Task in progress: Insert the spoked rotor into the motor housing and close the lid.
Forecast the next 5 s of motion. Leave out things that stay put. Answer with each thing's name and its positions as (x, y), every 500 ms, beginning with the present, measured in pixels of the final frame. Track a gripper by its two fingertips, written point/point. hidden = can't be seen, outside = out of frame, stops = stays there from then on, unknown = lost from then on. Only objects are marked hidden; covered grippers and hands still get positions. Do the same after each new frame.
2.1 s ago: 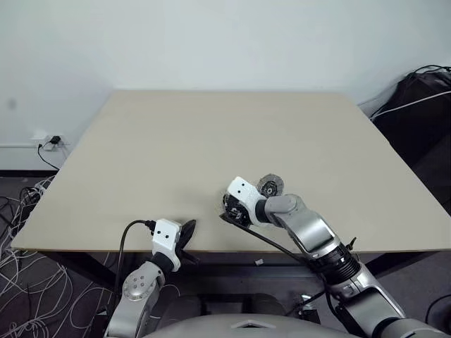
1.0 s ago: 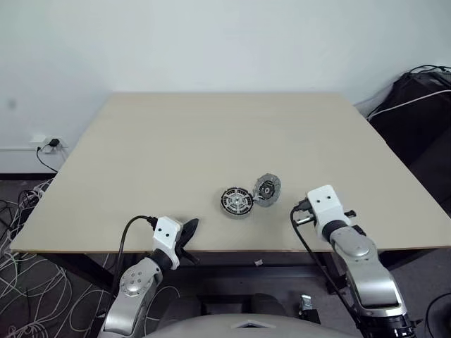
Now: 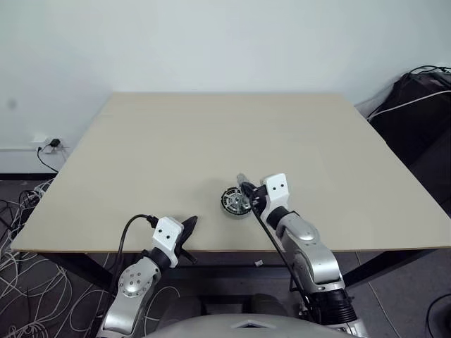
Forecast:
left gripper: (195, 216)/(197, 218) (194, 216)/(197, 218) (194, 216)/(196, 218) (193, 217)/(196, 218) (192, 218)/(195, 220) (192, 219)/(195, 220) (192, 219)/(195, 220) (192, 220)/(195, 220) (191, 216)/(194, 217) (190, 200)/(192, 201) (194, 194)/(197, 194)
right gripper: (241, 184)/(244, 182) (231, 193)/(234, 190) (231, 197)/(235, 194) (226, 191)/(238, 180) (221, 200)/(240, 183) (225, 201)/(244, 184) (229, 201)/(245, 187) (231, 204)/(246, 189) stops

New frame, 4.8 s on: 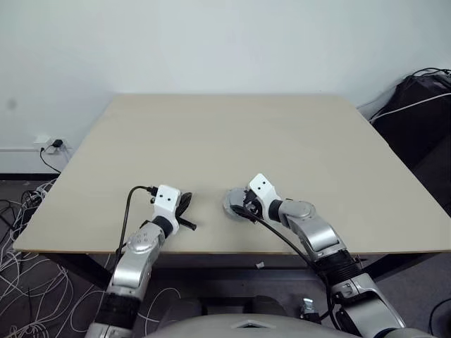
left gripper: (189, 193)/(192, 194) (202, 194)/(204, 196) (216, 196)/(217, 198) (227, 197)/(227, 199) (227, 198)/(228, 200) (231, 199)/(232, 201) (232, 199)/(233, 201) (231, 199)/(232, 201) (230, 199)/(230, 201) (228, 199)/(228, 201) (226, 199)/(226, 201)
right gripper: (230, 206)/(245, 191) (229, 207)/(244, 193) (228, 209)/(243, 194) (227, 210)/(242, 196) (227, 210)/(243, 196) (227, 202)/(246, 183) (253, 207)/(271, 199) (256, 201)/(258, 206) (249, 201)/(253, 209) (242, 201)/(248, 212) (241, 203)/(246, 213)

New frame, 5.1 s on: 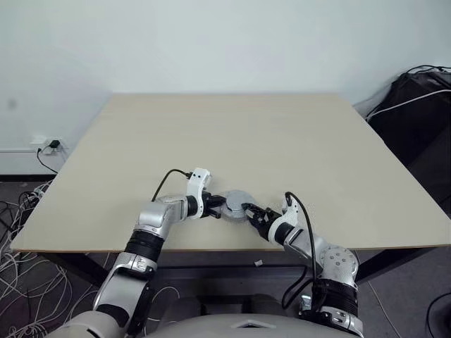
grey motor housing with hinged lid: (237, 206) (235, 204) (235, 205) (233, 205) (221, 199) (211, 196) (204, 197) (200, 202) (201, 201) (192, 197) (174, 183)
left gripper: (225, 199)/(225, 201) (222, 199)/(223, 201) (221, 199)/(222, 201) (203, 196)/(204, 198) (187, 204)/(189, 207) (195, 199)/(196, 204) (196, 195)/(196, 205) (200, 194)/(199, 204) (199, 194)/(197, 204) (189, 189)/(189, 199) (171, 177)/(172, 186)
right gripper: (242, 204)/(246, 213) (240, 204)/(245, 212) (240, 206)/(244, 213) (239, 206)/(243, 213) (228, 200)/(232, 208) (219, 197)/(224, 206) (214, 198)/(218, 208) (210, 203)/(215, 212) (211, 202)/(216, 212) (211, 199)/(218, 206) (224, 205)/(245, 199)

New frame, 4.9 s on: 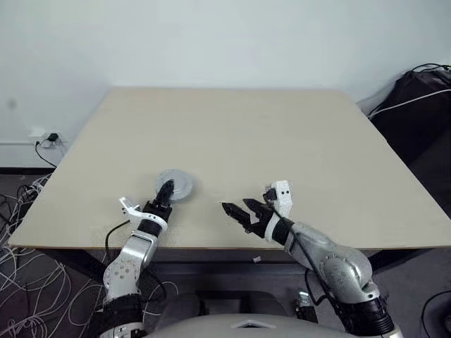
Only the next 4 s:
grey motor housing with hinged lid: (175, 186) (171, 176) (167, 166) (168, 168) (166, 175) (167, 177) (169, 177) stops
left gripper: (172, 180)/(173, 189) (169, 169)/(170, 178) (166, 159)/(167, 168) (169, 157)/(168, 169) (168, 167)/(165, 180) (176, 199)/(162, 205) (168, 206)/(167, 212) (154, 202)/(174, 209) (148, 199)/(178, 207)
right gripper: (222, 204)/(243, 199) (228, 208)/(251, 198) (234, 212)/(258, 197) (234, 213)/(257, 198) (233, 217)/(256, 202) (233, 220)/(255, 205) (242, 217)/(266, 204) (255, 211)/(283, 201) (261, 207)/(290, 199)

